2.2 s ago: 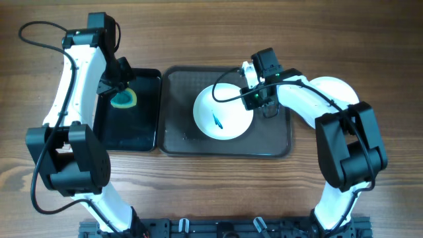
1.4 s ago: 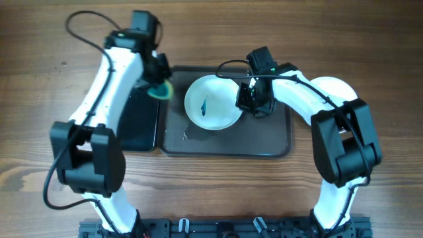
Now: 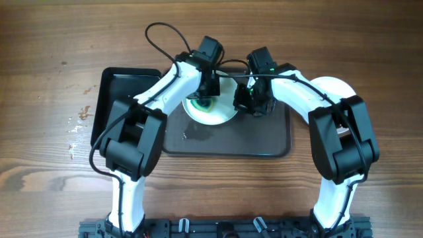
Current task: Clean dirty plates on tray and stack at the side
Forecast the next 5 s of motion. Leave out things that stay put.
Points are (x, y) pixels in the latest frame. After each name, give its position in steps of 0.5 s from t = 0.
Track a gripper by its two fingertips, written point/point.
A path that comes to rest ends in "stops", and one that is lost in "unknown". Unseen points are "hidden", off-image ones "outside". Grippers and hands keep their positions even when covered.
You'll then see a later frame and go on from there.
white plate: (211, 98) (209, 100) (208, 102) (206, 103) (207, 102) (206, 105) (206, 102) (206, 104) (206, 103) (205, 105) (207, 107)
green and yellow sponge: (203, 102) (203, 104) (203, 107) (201, 108) (206, 106) (197, 110) (206, 101) (211, 107) (200, 106) (190, 107) (182, 99)
robot's left gripper: (205, 92)/(205, 92) (206, 101)/(206, 101) (200, 95)/(200, 95) (209, 105)/(209, 105) (198, 95)/(198, 95) (201, 104)/(201, 104) (204, 92)/(204, 92) (204, 105)/(205, 105) (208, 97)/(208, 97) (186, 107)/(186, 107) (174, 85)/(175, 85)

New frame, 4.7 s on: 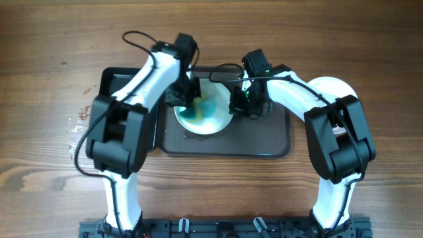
white plate: (204, 106) (210, 108) (237, 91) (248, 85) (259, 79) (281, 83) (321, 101) (329, 105) stops
green and yellow sponge: (190, 110) (177, 92) (173, 87) (168, 89) (162, 92) (148, 93) (122, 94) (124, 103) (132, 107) stops
robot's left gripper: (190, 106)/(190, 106) (172, 84)/(172, 84) (172, 82)/(172, 82) (172, 82)/(172, 82) (170, 82)/(170, 82) (141, 79)/(141, 79) (114, 83)/(114, 83) (120, 92)/(120, 91) (107, 110)/(139, 99) (91, 99)/(126, 85) (91, 99)/(126, 85)
robot's right gripper: (232, 112)/(232, 112) (232, 112)/(232, 112) (269, 94)/(269, 94) (281, 80)/(281, 80) (265, 81)/(266, 80) (340, 89)/(341, 89) (359, 119)/(360, 120) (345, 103)/(354, 110) (319, 83)/(348, 97) (339, 90)/(379, 99) (341, 67)/(387, 67)

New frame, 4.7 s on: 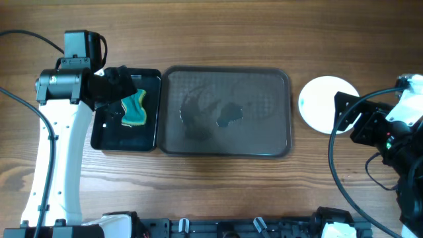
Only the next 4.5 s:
robot's left gripper: (91, 99)/(126, 85) (91, 99)/(127, 85) (91, 99)/(127, 85) (91, 99)/(127, 85) (70, 72)/(111, 62) (101, 122)/(136, 119) (108, 128)/(142, 124) stops
robot's right gripper: (337, 95)/(377, 104) (324, 90)/(369, 85) (305, 121)/(339, 121) stops

